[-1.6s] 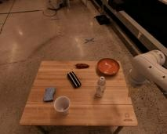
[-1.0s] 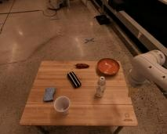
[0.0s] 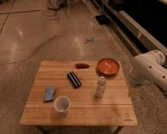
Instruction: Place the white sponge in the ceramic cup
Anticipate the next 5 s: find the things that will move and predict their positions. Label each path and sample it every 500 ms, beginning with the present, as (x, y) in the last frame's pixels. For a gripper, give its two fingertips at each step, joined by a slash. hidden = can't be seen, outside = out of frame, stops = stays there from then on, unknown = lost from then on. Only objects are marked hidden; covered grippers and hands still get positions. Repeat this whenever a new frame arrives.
robot's right gripper: (128, 95)/(124, 80) (128, 95)/(124, 80) (115, 94)/(109, 78) (98, 91)/(89, 77) (86, 90)/(74, 79) (79, 89)/(64, 84) (79, 89)/(64, 84) (76, 87)/(61, 84) (69, 85)/(54, 85) (65, 85)/(51, 86) (58, 90)/(43, 91)

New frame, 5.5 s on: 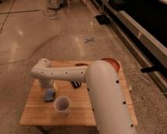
blue-grey sponge: (49, 94) (49, 94) (49, 94) (49, 95) (49, 94) (46, 94) (45, 94) (49, 94) (56, 95) (59, 99) (62, 102)
robot's right gripper: (55, 91)/(40, 93) (54, 91)/(40, 93) (54, 91)/(41, 93) (51, 91)/(46, 92) (49, 91)/(48, 91) (45, 90)/(44, 90) (43, 90)/(42, 90) (47, 89)/(46, 89) (55, 90)/(53, 90) (66, 92)/(53, 92) (71, 95)/(50, 97)

